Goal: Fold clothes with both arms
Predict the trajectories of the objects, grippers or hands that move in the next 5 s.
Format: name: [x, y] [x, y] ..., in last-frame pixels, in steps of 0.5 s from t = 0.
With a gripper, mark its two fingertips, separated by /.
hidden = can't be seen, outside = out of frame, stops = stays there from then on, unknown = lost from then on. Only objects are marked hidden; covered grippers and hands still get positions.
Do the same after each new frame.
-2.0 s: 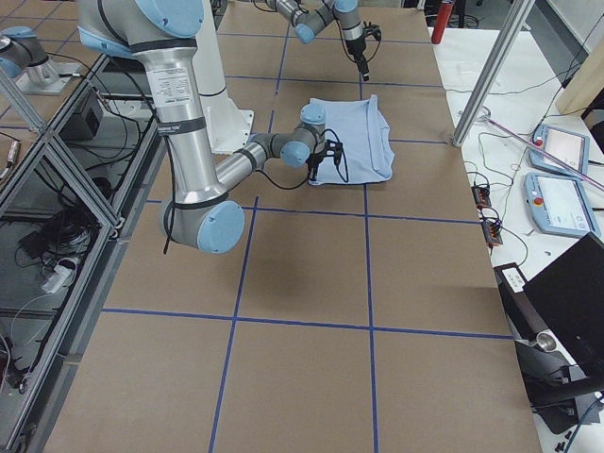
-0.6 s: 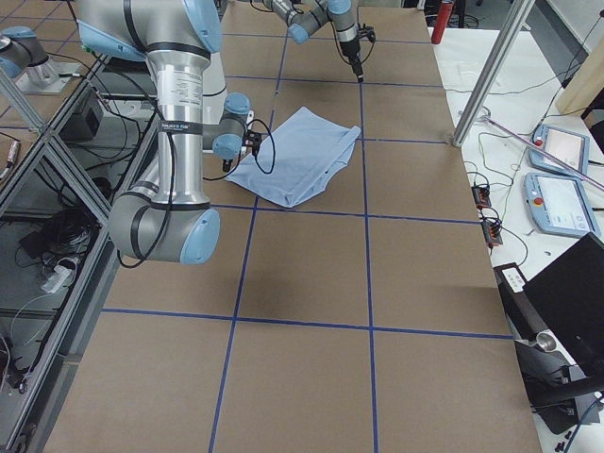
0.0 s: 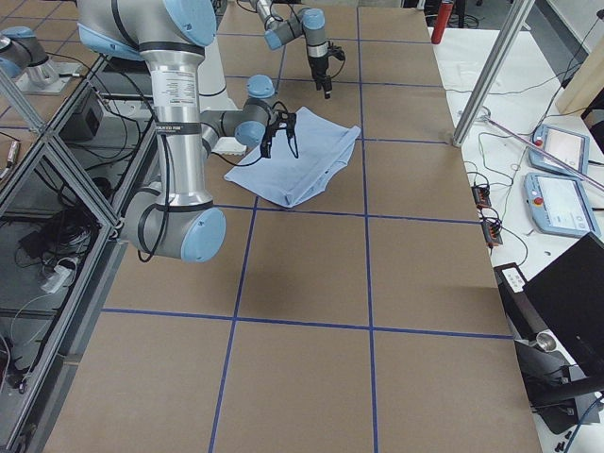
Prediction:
light blue shirt: [296, 157] [296, 157] [296, 157] [299, 155] [314, 148] [329, 140] [344, 132] [348, 133] stops
robot's left gripper: [312, 96]/[321, 104] [293, 108]/[302, 116] [295, 109]/[303, 115] [300, 113]/[300, 114] [310, 109]/[310, 109] [344, 101]/[345, 101] [379, 99]/[379, 99] [398, 107]/[398, 107] [400, 100]/[404, 105] [388, 81]/[392, 89] [370, 69]/[374, 76]
robot's right gripper: [279, 136]/[274, 155] [295, 129]/[290, 150] [295, 130]/[290, 150] [295, 130]/[290, 151] [296, 130]/[290, 151] [296, 130]/[291, 151] [298, 131]/[293, 151] [299, 131]/[293, 152] [303, 134]/[298, 154] [310, 134]/[310, 153] [314, 131]/[318, 146]

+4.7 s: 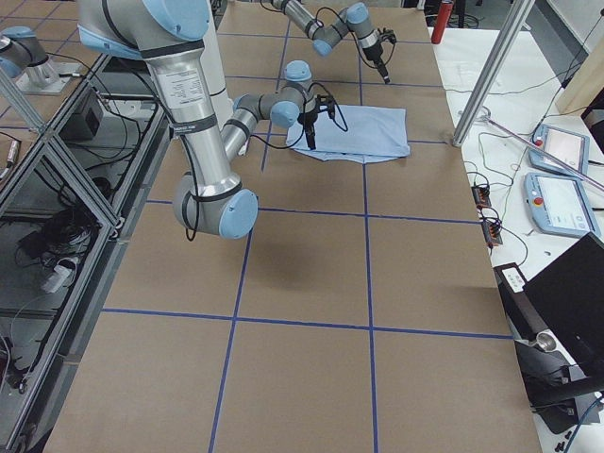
robot's left gripper: [381, 75]/[385, 83] [365, 69]/[369, 76] [360, 72]/[363, 79] [358, 74]/[362, 81] [358, 74]/[361, 81] [357, 76]/[360, 83] [355, 78]/[358, 85] [352, 81]/[356, 88] stops
robot's right gripper: [312, 131]/[314, 149] [315, 132]/[320, 147] [309, 138]/[315, 151] [305, 142]/[311, 153] [304, 141]/[310, 153] [303, 139]/[310, 151] [301, 141]/[307, 152] [299, 143]/[305, 154] [294, 145]/[300, 156] [295, 146]/[301, 157] [298, 139]/[303, 147]

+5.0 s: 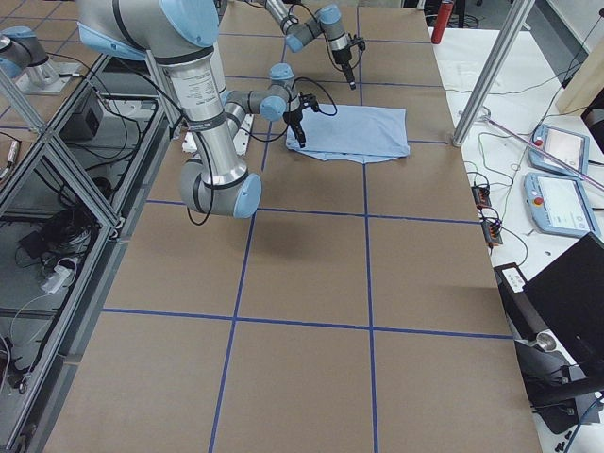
robot's right gripper: [298, 139]/[303, 148] [298, 139]/[301, 144] [297, 140]/[299, 144] [296, 143]/[296, 143] [295, 141]/[295, 141] [294, 149]/[294, 149] [301, 155]/[301, 156] [303, 153]/[302, 164] [315, 143]/[314, 159] [318, 148]/[318, 162] [317, 151]/[318, 165]

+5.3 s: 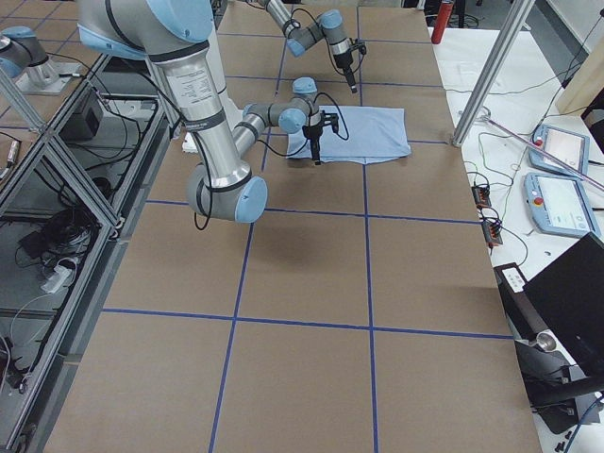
robot's right gripper: [317, 152]/[318, 166] [318, 154]/[319, 168] [323, 161]/[325, 175] [332, 162]/[335, 176] [338, 152]/[347, 163] [334, 149]/[346, 158] [334, 150]/[345, 160] [334, 154]/[346, 163] [339, 160]/[350, 169] [341, 161]/[353, 171] [332, 148]/[343, 161]

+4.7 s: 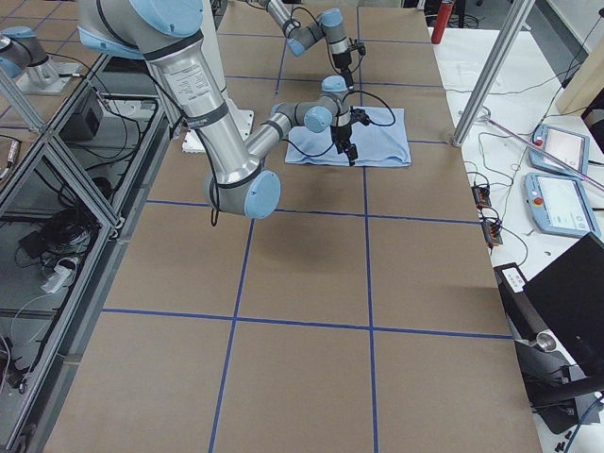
robot's left gripper: [348, 89]/[352, 95] [330, 89]/[337, 94] [299, 98]/[307, 106] [286, 105]/[293, 113] [286, 105]/[293, 113] [287, 105]/[293, 113] [287, 107]/[293, 113] [287, 107]/[292, 114] [289, 110]/[291, 112] [290, 110]/[290, 110] [288, 105]/[288, 106]
robot's right gripper: [340, 155]/[352, 166] [327, 146]/[336, 160] [318, 134]/[322, 152] [313, 132]/[315, 149] [312, 133]/[315, 150] [312, 134]/[315, 151] [312, 134]/[315, 152] [312, 134]/[315, 152] [312, 134]/[315, 152] [312, 133]/[315, 151] [302, 129]/[300, 146]

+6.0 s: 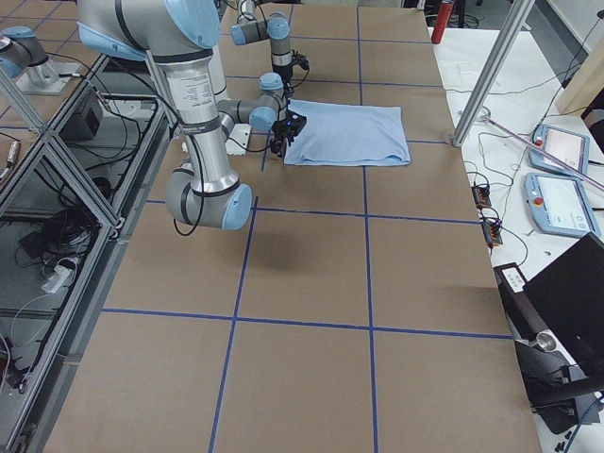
robot's right gripper: [291, 142]/[281, 157] [292, 142]/[282, 157] [294, 141]/[283, 155] [296, 146]/[284, 159] [296, 146]/[284, 158] [295, 147]/[282, 160] [293, 146]/[279, 158] [290, 146]/[277, 158] [288, 148]/[278, 157] [287, 150]/[286, 152] [290, 143]/[290, 143]

